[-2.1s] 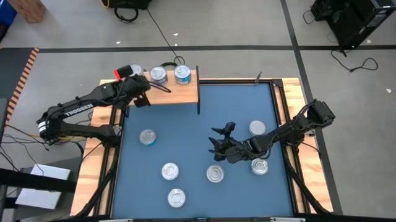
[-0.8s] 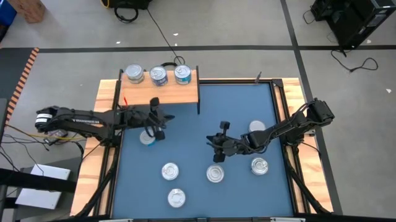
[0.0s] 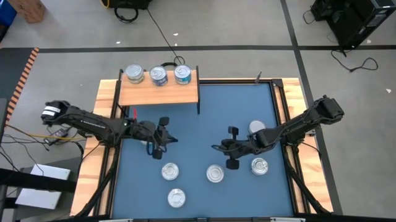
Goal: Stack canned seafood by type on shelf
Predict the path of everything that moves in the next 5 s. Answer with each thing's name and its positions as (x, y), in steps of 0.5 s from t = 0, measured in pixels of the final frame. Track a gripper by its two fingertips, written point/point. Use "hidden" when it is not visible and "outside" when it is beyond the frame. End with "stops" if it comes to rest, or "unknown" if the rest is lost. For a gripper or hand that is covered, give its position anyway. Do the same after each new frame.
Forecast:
silver can with dark blue label: (259, 166) (259, 166) (259, 166) (259, 166) (259, 166) (259, 167) (257, 167) (246, 164) (236, 151) (221, 148) (207, 147)
robot's left gripper: (178, 141)/(178, 141) (176, 150)/(176, 150) (175, 153)/(175, 153) (172, 162)/(172, 163) (175, 158)/(175, 158) (176, 155)/(176, 156) (176, 156)/(176, 156) (176, 156)/(176, 156) (177, 155)/(177, 155) (179, 152)/(179, 152) (182, 148)/(182, 148)
robot's right gripper: (219, 148)/(219, 148) (230, 155)/(230, 154) (243, 162)/(243, 160) (247, 165)/(248, 161) (256, 165)/(255, 160) (252, 164)/(251, 160) (254, 163)/(253, 159) (246, 157)/(246, 157) (241, 143)/(241, 143) (225, 141)/(225, 141) (210, 142)/(210, 142)

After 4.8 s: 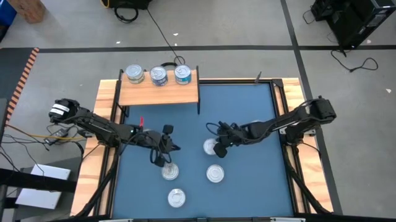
silver can with dark blue label: (211, 147) (201, 147) (201, 147) (201, 147) (202, 147) (199, 141) (202, 138) (204, 134) (206, 135) (206, 135) (199, 131)
robot's left gripper: (180, 149)/(180, 149) (183, 148)/(183, 148) (190, 153)/(190, 153) (194, 151)/(192, 154) (196, 150)/(195, 152) (196, 148)/(196, 148) (202, 146)/(202, 146) (203, 141)/(203, 141) (205, 143)/(205, 143) (205, 138)/(205, 140) (190, 138)/(189, 140)
robot's right gripper: (216, 141)/(216, 141) (205, 139)/(205, 139) (203, 139)/(204, 137) (203, 142)/(205, 136) (205, 143)/(207, 136) (206, 146)/(207, 139) (210, 152)/(210, 142) (211, 143)/(211, 135) (209, 139)/(209, 133) (209, 138)/(209, 134) (203, 134)/(204, 130)

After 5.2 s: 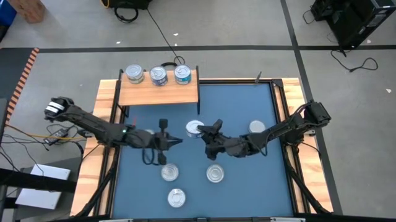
silver can with dark blue label: (195, 129) (177, 117) (162, 109) (159, 101) (159, 97) (160, 94) (162, 94) (163, 94) (163, 94) (164, 94) (161, 94)
robot's left gripper: (183, 140)/(183, 141) (171, 146)/(171, 146) (160, 149)/(160, 149) (152, 124)/(152, 124) (150, 116)/(150, 116) stops
robot's right gripper: (197, 132)/(198, 127) (183, 119)/(183, 114) (164, 109)/(163, 105) (162, 103)/(161, 99) (162, 99)/(161, 95) (163, 96)/(163, 91) (164, 95)/(164, 87) (159, 101)/(160, 92) (161, 98)/(162, 91) (175, 97)/(175, 97) (170, 100)/(170, 99)

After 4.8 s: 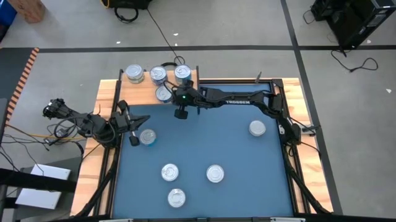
silver can with dark blue label: (164, 94) (155, 94) stops
robot's left gripper: (151, 117)/(151, 117) (151, 117)/(151, 117) (147, 110)/(147, 110) (151, 106)/(151, 106) (146, 95)/(146, 95) (150, 94)/(150, 94) (143, 87)/(143, 87) (160, 105)/(160, 105) (161, 103)/(161, 103) (160, 102)/(160, 102) (165, 114)/(165, 114)
robot's right gripper: (174, 98)/(174, 98) (169, 100)/(169, 100) (170, 102)/(170, 101) (171, 114)/(171, 114) (184, 122)/(184, 122) (188, 122)/(188, 122) (188, 122)/(188, 122) (188, 123)/(188, 123) (188, 123)/(188, 123) (187, 123)/(187, 123) (189, 133)/(189, 133)

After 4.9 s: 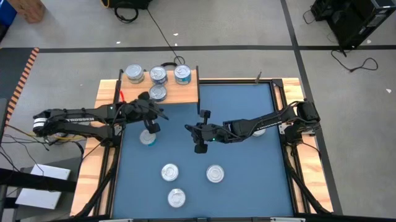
silver can with teal label: (170, 171) (170, 171) (170, 171) (170, 171) (174, 165) (180, 157) (185, 149) (186, 148) (186, 148) (187, 147) (190, 142)
robot's left gripper: (164, 110)/(164, 110) (167, 137)/(167, 137) (167, 158)/(167, 161) (168, 161)/(167, 166) (171, 162)/(170, 163) (181, 150)/(181, 151) (189, 140)/(189, 140) (183, 152)/(181, 157) (182, 151)/(180, 156) (182, 153)/(182, 153) (188, 149)/(188, 149)
robot's right gripper: (188, 128)/(188, 128) (197, 141)/(197, 141) (204, 142)/(204, 142) (203, 142)/(203, 142) (203, 142)/(203, 142) (204, 142)/(204, 142) (205, 142)/(205, 142) (205, 142)/(205, 142) (205, 142)/(205, 142) (205, 144)/(205, 144) (202, 150)/(201, 144)

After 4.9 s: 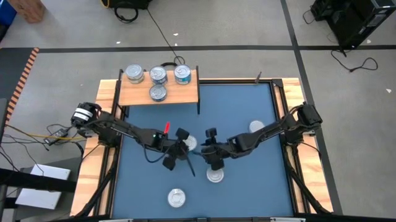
silver can with teal label: (189, 144) (195, 137) (199, 134) (199, 131) (198, 129) (195, 131) (194, 129) (188, 110) (185, 94) stops
robot's left gripper: (186, 150)/(186, 150) (194, 143)/(194, 143) (198, 143)/(198, 143) (196, 135)/(196, 137) (194, 128)/(193, 135) (192, 126)/(190, 133) (191, 126)/(190, 131) (185, 107)/(185, 112) (182, 90)/(182, 95) (182, 88)/(183, 94) (181, 89)/(182, 97)
robot's right gripper: (202, 150)/(201, 145) (204, 146)/(202, 137) (201, 142)/(199, 136) (200, 139)/(199, 135) (197, 138)/(198, 134) (194, 140)/(195, 135) (194, 138)/(196, 132) (199, 137)/(202, 130) stops

